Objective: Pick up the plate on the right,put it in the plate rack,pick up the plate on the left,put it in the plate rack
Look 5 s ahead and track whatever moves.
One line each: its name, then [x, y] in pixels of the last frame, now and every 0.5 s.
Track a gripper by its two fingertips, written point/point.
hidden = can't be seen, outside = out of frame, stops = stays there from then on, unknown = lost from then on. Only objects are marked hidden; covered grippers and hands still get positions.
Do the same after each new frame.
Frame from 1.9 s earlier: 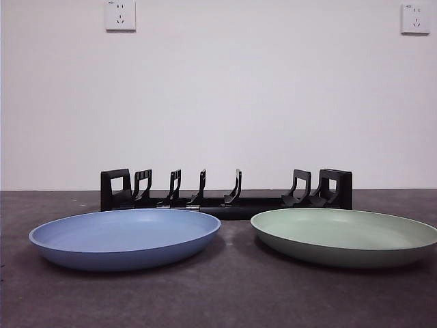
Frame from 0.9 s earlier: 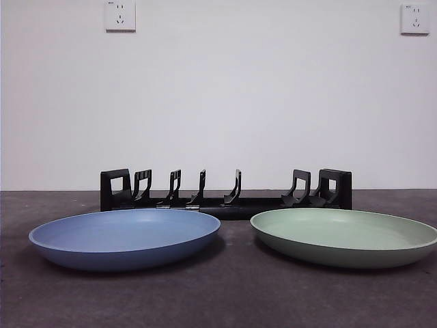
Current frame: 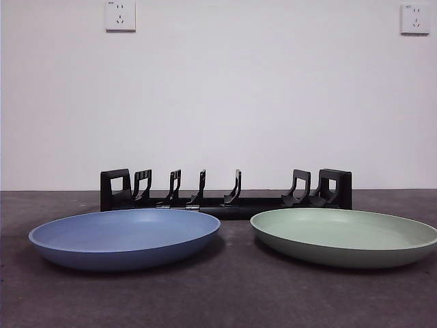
green plate: [345, 238] [345, 238] [345, 238] [345, 238] [345, 238] [345, 238] [342, 237] [332, 209] [316, 104] [290, 25] [289, 26]
left gripper: outside outside outside [132, 8]/[157, 0] [145, 24]/[167, 0] [150, 20]/[173, 0] [151, 19]/[174, 0] [154, 21]/[177, 0] [164, 43]/[185, 5] [198, 75]/[212, 17] [217, 51]/[222, 12]
right gripper: outside outside [382, 161]/[436, 171] [375, 200]/[436, 211] [380, 215]/[430, 228] [392, 227]/[421, 232] [402, 235]/[412, 236] [397, 202]/[406, 203] [385, 105]/[393, 109] [356, 46]/[360, 57] [355, 46]/[359, 57]

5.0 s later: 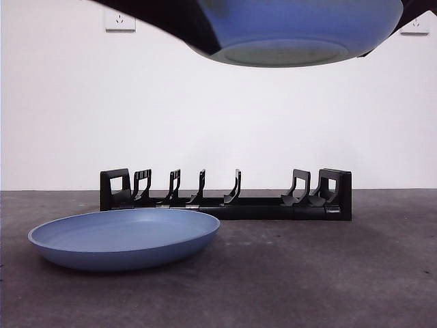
green plate: [290, 25] [287, 33] [275, 32] [260, 30] [223, 23] [178, 59] [165, 120] [159, 150] [160, 154] [163, 155] [166, 158]
left gripper: [216, 52]/[222, 12] [231, 36]/[231, 14] [228, 39]/[228, 16] [225, 42]/[225, 19] outside [173, 25]/[171, 20] [173, 83]/[171, 78] [170, 121]/[167, 116] [173, 129]/[170, 124] [178, 137]/[174, 131] [167, 125]/[176, 120]
right gripper: [355, 46]/[359, 57] [354, 45]/[359, 57] [340, 24]/[357, 60] [328, 0]/[353, 53] outside outside [358, 0]/[389, 31] [357, 0]/[387, 30] stops

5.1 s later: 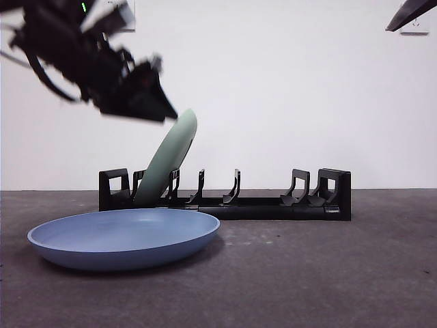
blue plate: [124, 240] [124, 240] [124, 240] [123, 240] [154, 180] [185, 71] [190, 42] [204, 47] [230, 49] [233, 58] [236, 103]
left gripper: [164, 122]/[177, 117] outside outside [20, 25]/[52, 31] [27, 53]/[81, 39] [120, 74]/[157, 33] [142, 66]/[151, 36] [172, 43]/[173, 25] [227, 15]/[218, 6] [248, 22]/[232, 19] [253, 81]/[237, 79]
right gripper: [355, 0]/[385, 30] [296, 41]/[333, 73] [212, 184]/[251, 198] [207, 227]/[221, 232] [236, 175]/[245, 176] [277, 77]/[286, 84] [272, 70]/[279, 82] [279, 78]/[287, 90] outside outside outside

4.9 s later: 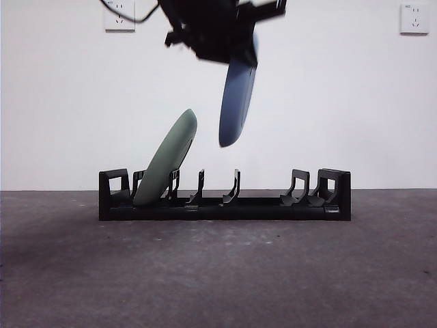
blue plate: [238, 90] [230, 133] [227, 158] [230, 160] stops
left gripper: [255, 66]/[239, 64] [247, 115]/[232, 113] [248, 147]/[232, 144] [258, 157]/[232, 151] [263, 110]/[239, 108] outside outside outside outside outside outside

